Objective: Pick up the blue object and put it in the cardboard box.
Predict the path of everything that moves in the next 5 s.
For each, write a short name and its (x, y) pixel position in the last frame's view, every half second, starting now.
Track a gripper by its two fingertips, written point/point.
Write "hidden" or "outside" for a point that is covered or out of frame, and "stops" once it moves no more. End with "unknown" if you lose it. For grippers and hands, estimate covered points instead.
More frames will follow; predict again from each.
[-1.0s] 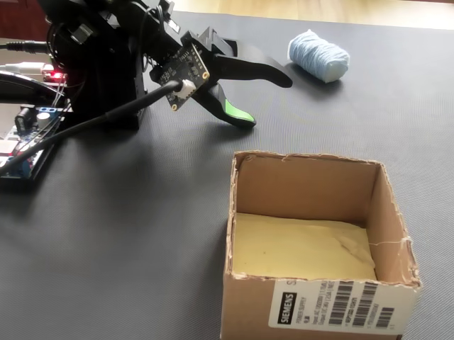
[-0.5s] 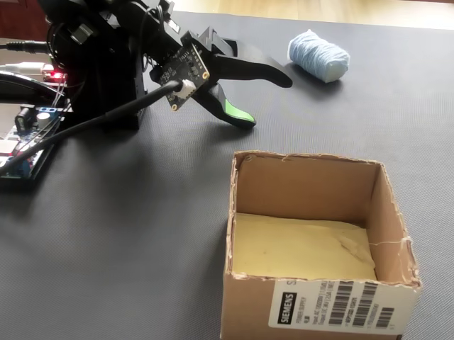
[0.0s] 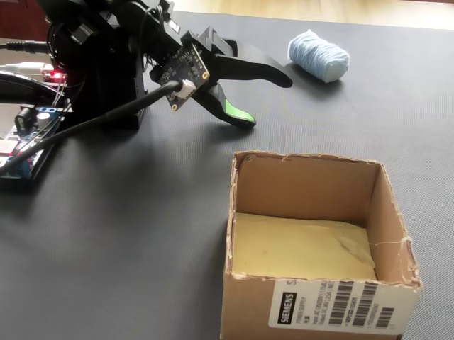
light blue yarn spool: (319, 56) (319, 56) (319, 56) (319, 56) (319, 56) (319, 56) (319, 56) (319, 56) (326, 57) (328, 58) (342, 42)
black robot gripper: (254, 124)/(290, 84) (253, 119)/(289, 79) (253, 115)/(287, 73) (253, 110)/(286, 67) (243, 89)/(267, 45) (250, 68)/(274, 20) (276, 55)/(306, 13) (300, 71)/(334, 35) (305, 75)/(340, 44) (310, 76)/(338, 47) (326, 58)/(355, 26)

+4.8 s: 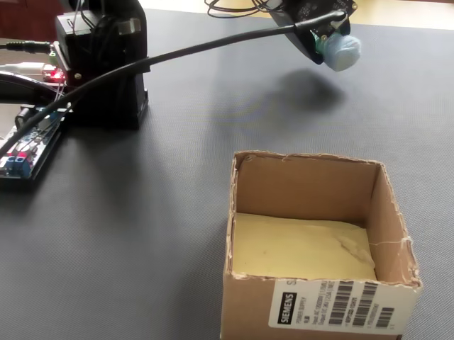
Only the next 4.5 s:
light blue yarn spool: (338, 47) (348, 33) (356, 56) (355, 109) (323, 160) (306, 196) (293, 229) (291, 236) stops
black robot gripper: (320, 62)/(347, 33) (336, 52)/(366, 16) (333, 79)/(373, 43) (316, 123)/(369, 103) (284, 162)/(336, 154) (295, 135)/(339, 109) (319, 92)/(351, 41) (289, 101)/(322, 54) (254, 120)/(290, 81) (254, 120)/(290, 81)

